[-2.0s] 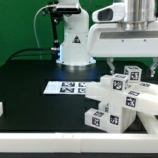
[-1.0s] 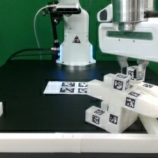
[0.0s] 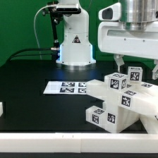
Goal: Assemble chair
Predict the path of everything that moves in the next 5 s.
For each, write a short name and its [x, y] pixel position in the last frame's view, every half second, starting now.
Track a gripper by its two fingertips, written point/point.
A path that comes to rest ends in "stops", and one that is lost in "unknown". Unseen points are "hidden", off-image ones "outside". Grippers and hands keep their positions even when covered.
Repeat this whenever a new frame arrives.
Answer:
white cube nut with tags: [135, 75] [135, 75] [136, 75] [135, 75] [135, 75] [136, 75] stops
gripper: [126, 72]/[150, 77] [123, 75]/[151, 77] [130, 77]/[142, 78] [132, 77]/[141, 79] [133, 77]/[140, 80] [130, 75]/[145, 82] [124, 76]/[150, 80] [126, 77]/[150, 79] [133, 77]/[144, 79] [135, 77]/[142, 80] [132, 76]/[146, 82]

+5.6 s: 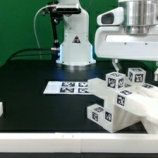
white cube nut with tags: [137, 76] [137, 76] [137, 76] [137, 76] [139, 76] [139, 77] [139, 77] [139, 76] [139, 76] [139, 77] [140, 77]
white partly assembled chair: [125, 101] [125, 101] [125, 101] [127, 100] [128, 100] [128, 100] [128, 100] [128, 100] [128, 99] [128, 99] [127, 99]
gripper: [124, 76]/[152, 79] [128, 78]/[147, 78] [132, 77]/[144, 79] [135, 77]/[142, 79] [137, 77]/[142, 80] [130, 76]/[150, 81] [127, 76]/[154, 79] [128, 77]/[149, 78] [133, 77]/[144, 78] [133, 77]/[140, 79] [137, 77]/[138, 79]

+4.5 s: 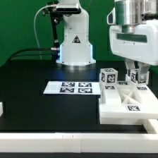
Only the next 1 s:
white partly assembled chair: [128, 99] [127, 99] [122, 98]
gripper: [133, 77]/[140, 79] [137, 77]/[138, 79] [137, 76]/[136, 79]

